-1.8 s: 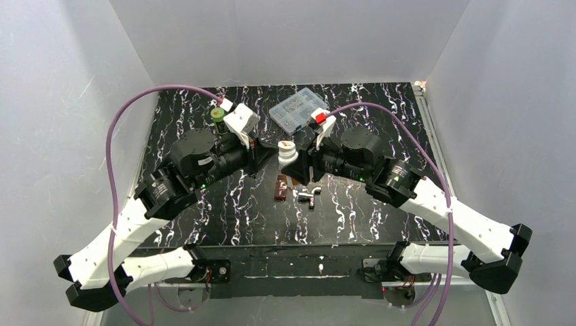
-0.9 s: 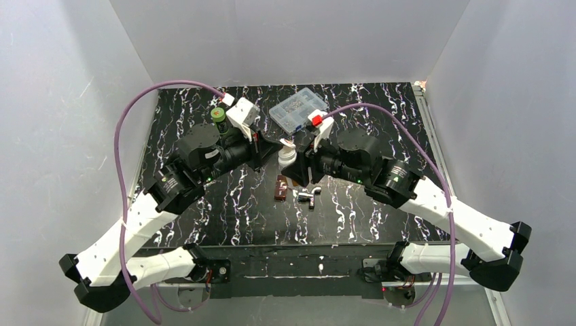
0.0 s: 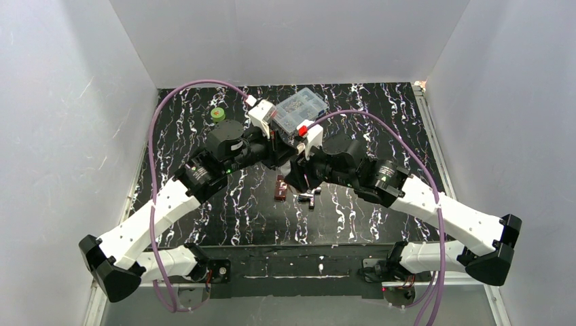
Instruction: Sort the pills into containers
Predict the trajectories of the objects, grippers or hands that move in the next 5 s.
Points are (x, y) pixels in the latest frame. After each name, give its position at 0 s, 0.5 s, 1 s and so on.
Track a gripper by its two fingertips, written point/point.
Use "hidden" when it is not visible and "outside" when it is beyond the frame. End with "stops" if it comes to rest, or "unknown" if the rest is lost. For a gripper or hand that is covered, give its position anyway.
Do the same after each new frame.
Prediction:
white pill bottle with orange label: (288, 168) (297, 179) (302, 181) (298, 186) (292, 185) (288, 182) (287, 180) (292, 168) (292, 159) stops
left gripper: (296, 151)/(293, 146) (293, 156)/(291, 153) (277, 158)/(267, 141) (287, 163)/(286, 147) (287, 159)/(289, 148) (288, 157)/(286, 149) (289, 152)/(287, 147) (289, 143)/(286, 139) (287, 134)/(284, 129) stops
right gripper: (284, 179)/(294, 167) (291, 189)/(301, 175) (296, 188)/(307, 175) (294, 193)/(304, 174) (290, 192)/(299, 172) (286, 190)/(294, 168) (285, 189)/(294, 167) (281, 182)/(294, 161) (282, 184)/(296, 160) (289, 184)/(300, 159) (291, 182)/(301, 159)

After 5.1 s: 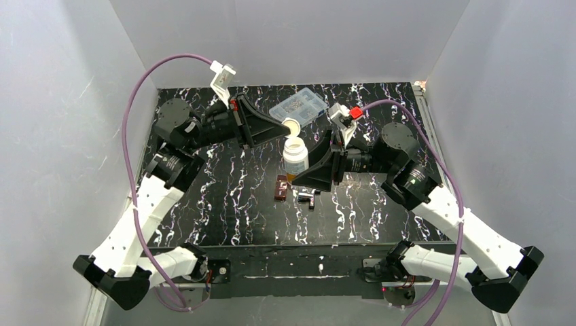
white pill bottle with orange label: (296, 159) (296, 161) (300, 164) (300, 170) (294, 174) (297, 165) (294, 165) (293, 167) (288, 169) (279, 170) (267, 167)
left gripper: (291, 132)/(288, 128) (293, 138)/(290, 133) (287, 149)/(284, 145) (278, 166)/(274, 162) (283, 178)/(279, 171) (282, 175)/(282, 154) (284, 178)/(283, 148) (290, 183)/(288, 151) (296, 179)/(289, 153) (290, 179)/(281, 158) (280, 175)/(271, 161)
right gripper: (292, 182)/(301, 159) (292, 181)/(303, 162) (295, 182)/(306, 167) (297, 187)/(307, 172) (293, 192)/(303, 173) (297, 187)/(306, 161) (300, 187)/(302, 155) (299, 191)/(300, 157) (295, 190)/(295, 157) (288, 181)/(290, 158) (277, 166)/(286, 157)

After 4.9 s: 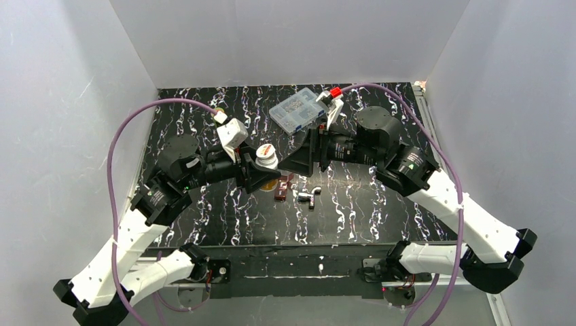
white pill bottle with orange label: (267, 167) (268, 167) (268, 167) (270, 169) (272, 170) (274, 173) (275, 176) (276, 174) (278, 166) stops
left gripper: (280, 175)/(271, 161) (281, 174)/(271, 161) (282, 174)/(272, 161) (284, 176)/(274, 162) (287, 178)/(277, 163) (288, 181)/(278, 164) (289, 184)/(279, 167) (289, 182)/(279, 165) (289, 184)/(277, 162) stops
right gripper: (278, 166)/(287, 158) (275, 165)/(283, 157) (271, 164)/(279, 156) (269, 163)/(277, 154) (266, 162)/(276, 152) (266, 163)/(275, 152) (266, 168)/(278, 156) (267, 166)/(278, 154) (269, 160)/(282, 148) (272, 159)/(285, 147) (275, 162)/(291, 150)

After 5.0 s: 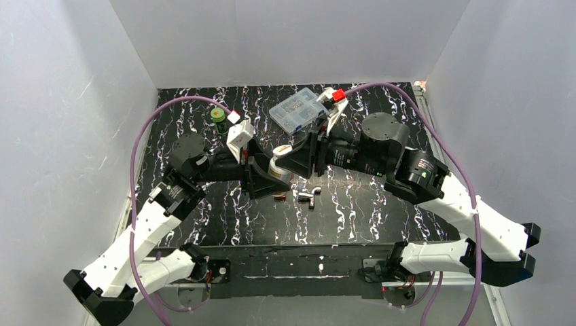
white pill bottle with orange label: (281, 166) (273, 166) (260, 165) (241, 157) (224, 149) (218, 147) (218, 147) (223, 149) (235, 155) (249, 166) (261, 178)
left gripper: (291, 187)/(278, 163) (281, 183)/(270, 165) (268, 179)/(256, 165) (249, 169)/(235, 160) (233, 161)/(218, 156) (230, 159)/(213, 155) (230, 159)/(213, 155) (234, 161)/(217, 156) (245, 167)/(230, 161) (257, 178)/(244, 169) (266, 190)/(254, 180)
right gripper: (275, 162)/(291, 150) (275, 165)/(289, 154) (284, 166)/(293, 160) (282, 177)/(292, 173) (277, 186)/(289, 184) (272, 189)/(289, 188) (272, 195)/(290, 192) (274, 194)/(292, 192) (281, 192)/(295, 190) (286, 185)/(295, 182) (287, 178)/(293, 176)

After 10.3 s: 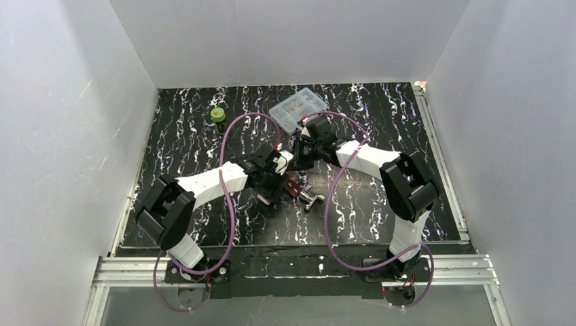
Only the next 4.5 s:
right gripper: (291, 169)/(297, 168) (291, 169)/(298, 168) (292, 169)/(298, 168) (293, 169)/(299, 168) (293, 169)/(300, 168) (293, 169)/(300, 168) (294, 168)/(300, 167) (296, 167)/(302, 167) (299, 166)/(305, 166) (301, 164)/(308, 164)

